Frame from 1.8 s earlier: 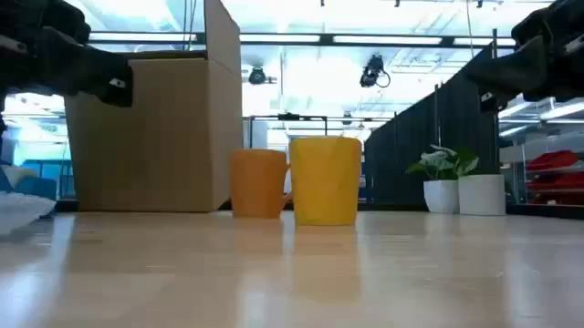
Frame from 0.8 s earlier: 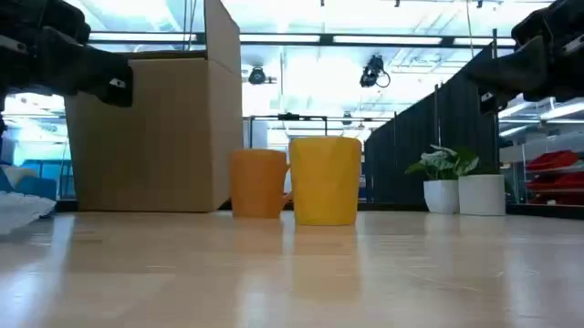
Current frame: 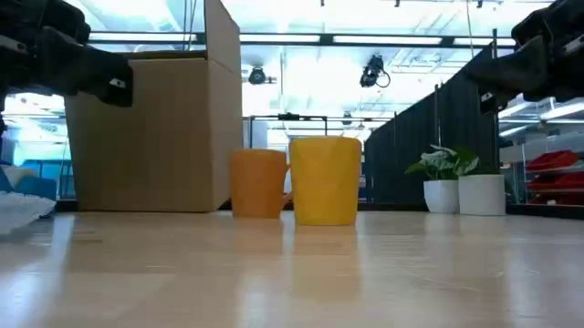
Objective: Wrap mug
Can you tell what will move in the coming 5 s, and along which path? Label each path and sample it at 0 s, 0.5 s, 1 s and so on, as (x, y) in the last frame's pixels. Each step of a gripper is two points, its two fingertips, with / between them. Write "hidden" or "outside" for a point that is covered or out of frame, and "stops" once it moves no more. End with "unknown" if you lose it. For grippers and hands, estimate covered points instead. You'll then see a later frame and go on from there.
left gripper: (127, 62)/(129, 102) (127, 62)/(129, 102) (127, 62)/(129, 102) (127, 62)/(129, 102) (124, 50)/(130, 92) (120, 29)/(131, 76) (116, 9)/(133, 60) (169, 0)/(185, 35) outside outside outside
right gripper: (466, 74)/(485, 111) (466, 74)/(485, 111) (466, 74)/(485, 111) (466, 74)/(485, 111) (465, 61)/(485, 104) (465, 38)/(485, 91) (465, 16)/(485, 78) (461, 22)/(480, 87) (464, 26)/(471, 98) (453, 36)/(436, 56) (438, 51)/(423, 77)

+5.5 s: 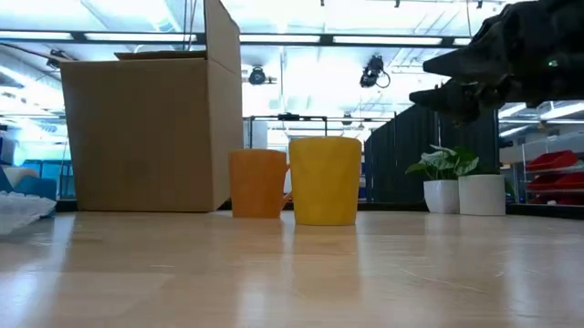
bubble wrap sheet: (18, 212) (18, 211) (98, 180) (190, 150) (247, 150) (297, 159) (260, 164) (252, 151) (245, 137) (237, 143) (225, 160)
left gripper: outside outside outside (339, 15)/(357, 27) (438, 23)/(454, 32) outside outside outside (319, 36)/(345, 23) outside outside
right gripper: (423, 66)/(410, 97) (424, 69)/(410, 100) (433, 57)/(437, 100) (448, 47)/(468, 104) (478, 67)/(490, 125) (474, 105)/(502, 155) (461, 100)/(479, 123) outside outside outside outside

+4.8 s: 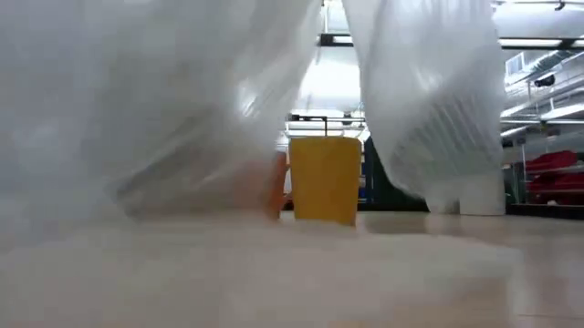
bubble wrap sheet: (233, 155) (214, 169) (233, 162) (251, 155) (292, 164) (292, 164) (289, 168) (278, 181) (274, 174) (266, 167) (268, 166)
left gripper: outside outside outside outside outside outside outside (27, 91)/(38, 68) outside (315, 43)/(221, 42) (325, 72)/(252, 75)
right gripper: outside outside outside (436, 132)/(456, 114) outside outside outside (567, 193)/(550, 161) (551, 165)/(540, 148) (577, 105)/(571, 84) outside

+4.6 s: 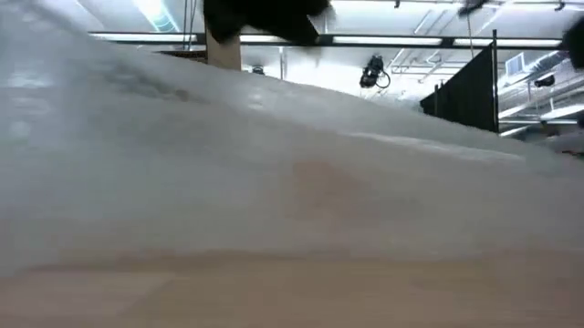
bubble wrap sheet: (265, 166) (269, 166) (274, 166) (278, 166) (280, 167) (282, 168) (287, 158) (292, 148) stops
left gripper: (315, 43)/(221, 42) (327, 79)/(260, 83) (339, 114)/(300, 125) (351, 150)/(339, 166) (235, 212)/(262, 208) (119, 275)/(184, 251) outside outside outside outside (306, 96)/(292, 100)
right gripper: (582, 91)/(579, 68) outside outside outside outside (474, 191)/(447, 159) (438, 180)/(417, 157) (401, 165)/(388, 151) (401, 138)/(388, 124) (397, 91)/(388, 73) (400, 83)/(388, 67)

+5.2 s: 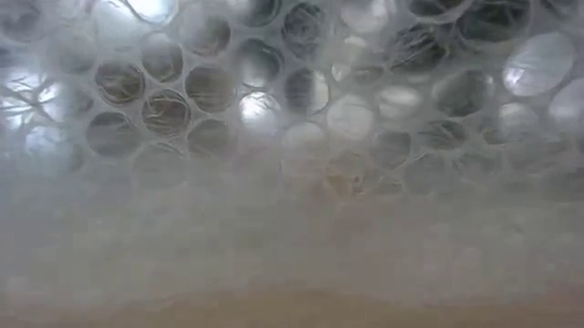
yellow mug: (326, 180) (326, 180) (326, 180) (326, 180) (326, 180) (340, 168) (375, 138) (411, 107) (538, 85) (537, 125) (543, 145)
bubble wrap sheet: (292, 149) (292, 149) (292, 151) (292, 151) (292, 151) (292, 151) (292, 151) (292, 151) (287, 154) (265, 169) (245, 180)
left gripper: (306, 96)/(292, 100) (269, 91)/(255, 100) (205, 64)/(173, 82) (183, 135)/(193, 139) (169, 178)/(205, 173) (169, 170)/(203, 165) (171, 150)/(198, 143) (173, 131)/(194, 122) (182, 125)/(208, 117) (223, 183)/(243, 176) (267, 183)/(275, 175)
right gripper: (401, 77)/(388, 64) outside outside outside (387, 85)/(368, 77) (379, 93)/(364, 79) (413, 87)/(395, 71) (447, 80)/(426, 62) (582, 72)/(555, 58) (579, 114)/(544, 99) (580, 133)/(546, 118)

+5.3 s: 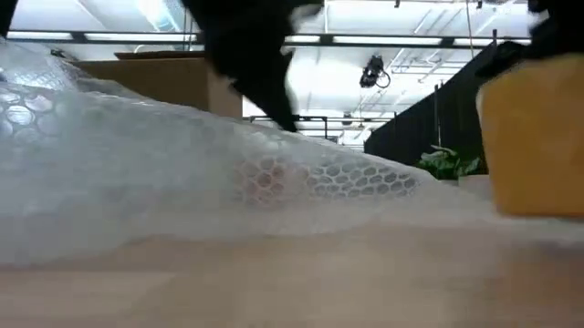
yellow mug: (552, 138) (496, 171) (533, 111) (526, 134) (512, 172) (515, 171) (515, 171) (515, 171) (514, 159) (503, 145) (462, 159)
bubble wrap sheet: (237, 182) (265, 214) (268, 173) (271, 164) (274, 163) (274, 157) (274, 157) (274, 157) (276, 157) stops
left gripper: (296, 132)/(290, 120) (272, 258)/(289, 233) (303, 115)/(317, 79) (317, 164)/(318, 128) (321, 236)/(318, 206) (380, 165)/(376, 169) (470, 102)/(415, 152) (426, 161)/(377, 177) (348, 206)/(327, 196) (288, 222)/(293, 203) (288, 228)/(290, 205)
right gripper: (582, 123)/(557, 109) (529, 171)/(502, 150) (571, 93)/(536, 77) (563, 121)/(520, 105) (545, 151)/(495, 139) (551, 85)/(497, 91) (582, 96)/(535, 67) (582, 102)/(529, 91) (576, 130)/(525, 120) (557, 154)/(514, 133) (520, 187)/(488, 155)

